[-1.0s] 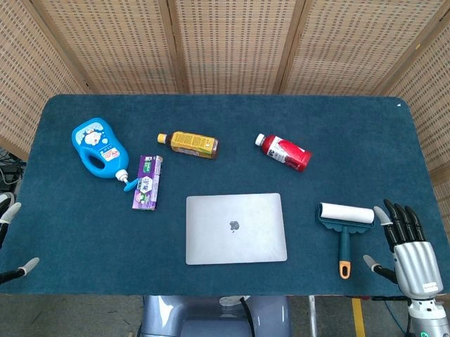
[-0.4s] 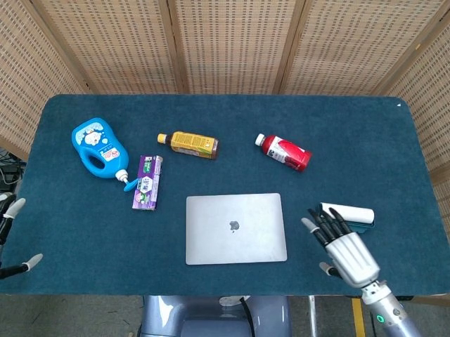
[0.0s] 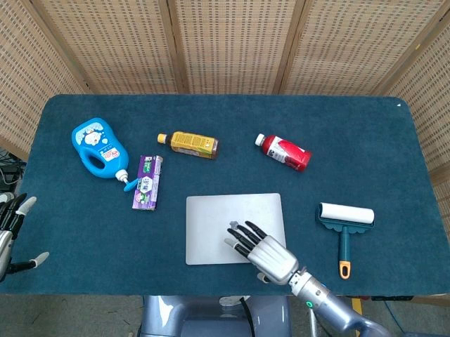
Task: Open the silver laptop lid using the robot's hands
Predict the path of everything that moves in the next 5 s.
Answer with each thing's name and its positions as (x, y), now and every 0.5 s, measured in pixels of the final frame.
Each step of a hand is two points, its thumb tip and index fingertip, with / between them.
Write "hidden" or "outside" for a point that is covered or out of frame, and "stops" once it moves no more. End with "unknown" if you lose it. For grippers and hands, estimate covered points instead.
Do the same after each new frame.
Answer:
silver laptop: (236, 229) (236, 229) (236, 229) (235, 228) (233, 220) (234, 202) (237, 189) stops
left robot hand: (48, 253)/(36, 198) (49, 251)/(37, 196) (49, 251)/(36, 195) (48, 251)/(35, 195) (48, 251)/(35, 195) (49, 251)/(37, 196) (50, 251)/(38, 195) (57, 248)/(50, 194) (86, 236)/(94, 191) (130, 214)/(156, 192) (167, 214)/(190, 201)
right robot hand: (259, 275)/(225, 240) (235, 271)/(202, 238) (233, 265)/(204, 236) (231, 263)/(202, 235) (229, 254)/(202, 228) (229, 230)/(204, 207) (233, 209)/(213, 190) (237, 193)/(216, 168) (242, 185)/(222, 159) (243, 182)/(224, 157) (243, 179)/(223, 155)

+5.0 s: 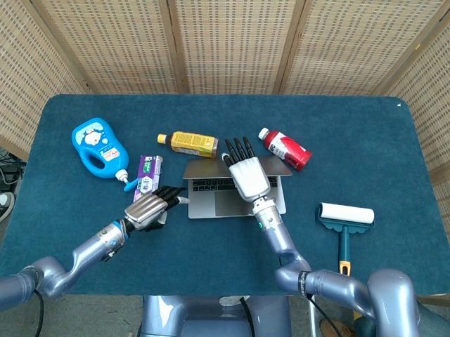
silver laptop: (237, 187) (237, 187) (237, 187) (237, 185) (237, 178) (238, 174) (238, 170) (237, 171) stops
left robot hand: (165, 214)/(188, 201) (181, 217)/(202, 209) (188, 218)/(206, 211) (188, 218)/(207, 211) (189, 218)/(207, 211) (189, 218)/(207, 210) (190, 217)/(208, 209) (188, 217)/(207, 209) (176, 217)/(196, 201) (142, 231)/(151, 183) (78, 237)/(60, 184)
right robot hand: (243, 179)/(224, 154) (243, 178)/(222, 154) (244, 171)/(223, 148) (252, 155)/(234, 134) (268, 142)/(252, 121) (279, 132)/(267, 110) (279, 126)/(267, 103) (276, 130)/(265, 104) (287, 149)/(282, 109) (331, 180)/(329, 137) (359, 229)/(364, 181)

